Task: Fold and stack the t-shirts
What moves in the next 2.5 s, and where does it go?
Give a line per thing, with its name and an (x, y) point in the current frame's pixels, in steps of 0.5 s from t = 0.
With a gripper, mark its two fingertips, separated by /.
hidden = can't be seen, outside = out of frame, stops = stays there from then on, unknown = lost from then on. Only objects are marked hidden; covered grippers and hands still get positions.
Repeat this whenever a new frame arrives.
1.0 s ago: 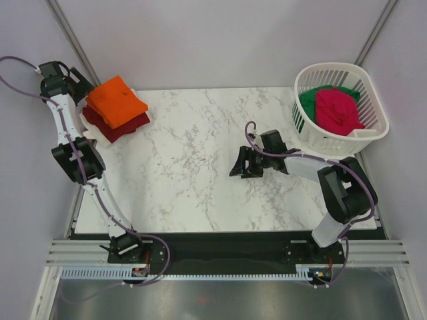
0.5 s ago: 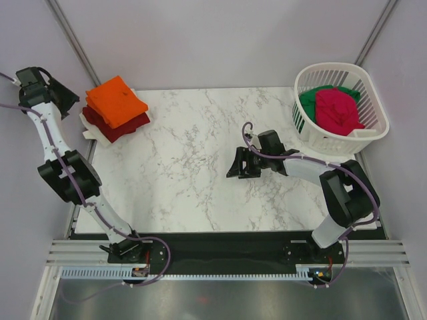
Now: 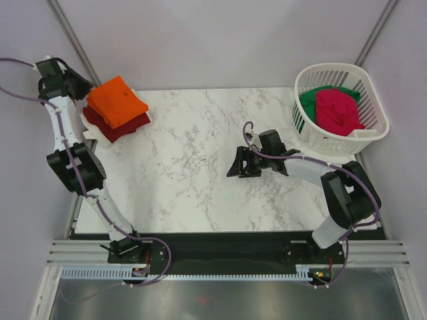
robot's left gripper: (90, 89)/(93, 85) (101, 102)/(104, 98) (93, 110)/(102, 100) (69, 120)/(79, 101) (76, 129)/(86, 110) (158, 124)/(177, 119)
robot's right gripper: (228, 175)/(239, 176) (227, 175)/(239, 176) (227, 176)/(239, 178) (225, 178)/(236, 179) (219, 176)/(231, 174) (214, 168)/(226, 161)

